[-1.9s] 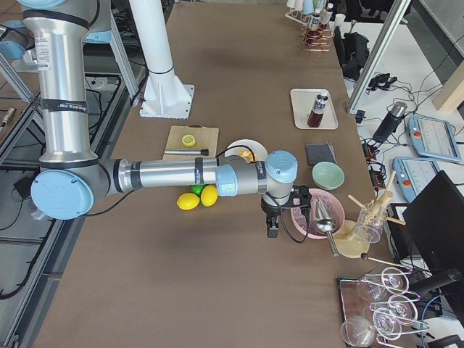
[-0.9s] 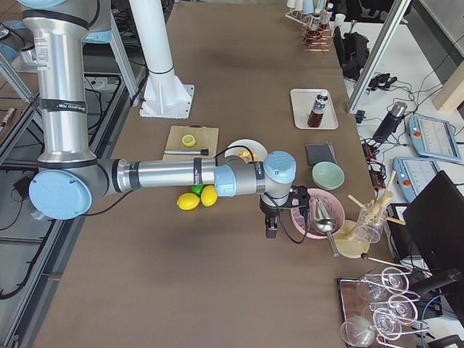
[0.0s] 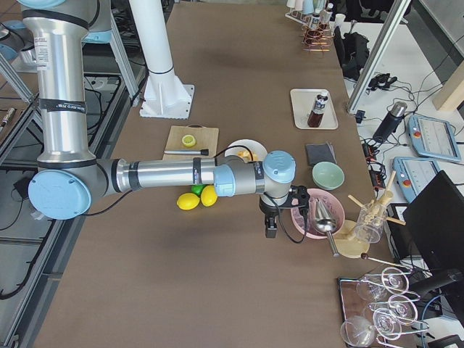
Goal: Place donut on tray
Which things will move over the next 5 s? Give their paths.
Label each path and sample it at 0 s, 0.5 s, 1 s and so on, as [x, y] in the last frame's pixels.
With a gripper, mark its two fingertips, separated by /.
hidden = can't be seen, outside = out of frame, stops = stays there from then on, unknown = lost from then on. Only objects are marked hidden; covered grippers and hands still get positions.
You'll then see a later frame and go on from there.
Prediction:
robot's right gripper: [267, 210]/[268, 234] [269, 209]/[270, 233] [270, 208]/[271, 232] [269, 208]/[271, 232] [270, 207]/[272, 231] [270, 206]/[272, 229] [270, 197]/[272, 220] [266, 179]/[268, 200] [258, 163]/[259, 182] [250, 163]/[252, 181] [247, 168]/[249, 185]

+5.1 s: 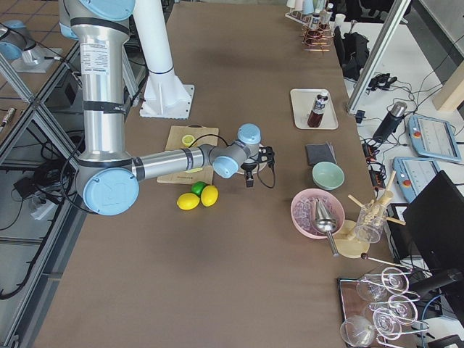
white plate with donut: [246, 157] [246, 156] [246, 154] [248, 149] [256, 138] [260, 122] [261, 97] [262, 74] [258, 65] stops
robot's left gripper: outside outside outside outside outside outside outside outside outside/[271, 1] [270, 16]/[268, 18] [267, 32]/[269, 31]
robot's right gripper: [246, 168]/[248, 185] [245, 169]/[247, 182] [246, 172]/[246, 173] [248, 166]/[248, 166] [255, 153]/[255, 154] [266, 131]/[266, 132] [266, 100]/[266, 101] [261, 87]/[261, 87] [253, 77]/[253, 77] stops

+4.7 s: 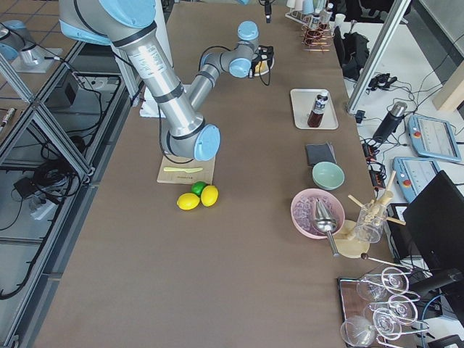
robot's left gripper: [269, 22]/[268, 23] [264, 38]/[266, 37] [257, 47]/[259, 45] [255, 52]/[257, 51] [255, 55]/[256, 55] [255, 58]/[256, 58] stops

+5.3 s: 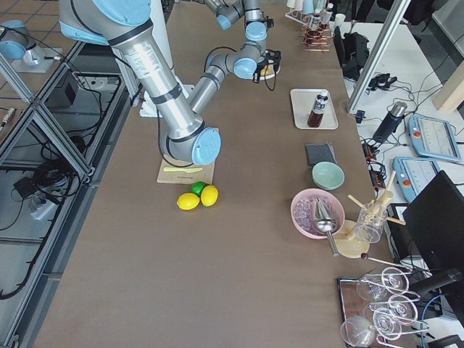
white plate with donut: [263, 67] [263, 65] [263, 69] [262, 66] [260, 61] [258, 53] [261, 53] [272, 59] [288, 68] [298, 76] [306, 84]
robot's left gripper: [256, 61]/[256, 61] [256, 61]/[256, 61] [258, 62]/[258, 62] [257, 59]/[257, 59] [261, 50]/[261, 50] [257, 41]/[257, 41] [258, 41]/[258, 41] [267, 46]/[267, 46] [278, 55]/[278, 55] [287, 64]/[287, 64] [293, 75]/[293, 76]
robot's right gripper: [258, 78]/[257, 84] [260, 70]/[258, 86] [262, 68]/[259, 84] [263, 69]/[260, 85] [267, 73]/[263, 89] [274, 90]/[271, 106] [277, 131]/[279, 147] [270, 169]/[274, 186] [264, 185]/[268, 203] [264, 207]/[270, 228] [259, 222]/[265, 246]

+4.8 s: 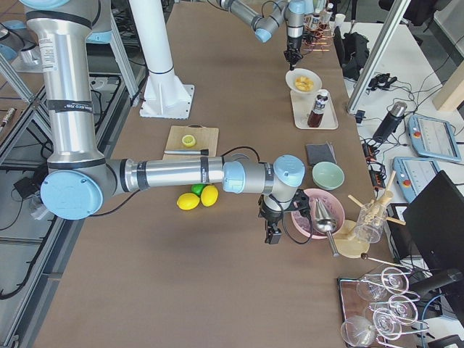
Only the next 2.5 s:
white plate with donut: [304, 81] [309, 88] [314, 94] [315, 98] stops
robot's left gripper: [291, 71]/[291, 71] [295, 82]/[296, 82] [300, 87]/[300, 87] [300, 90]/[301, 90] [296, 85]/[304, 89] [289, 68]/[295, 73]
robot's right gripper: [261, 218]/[267, 241] [256, 226]/[262, 251] stops

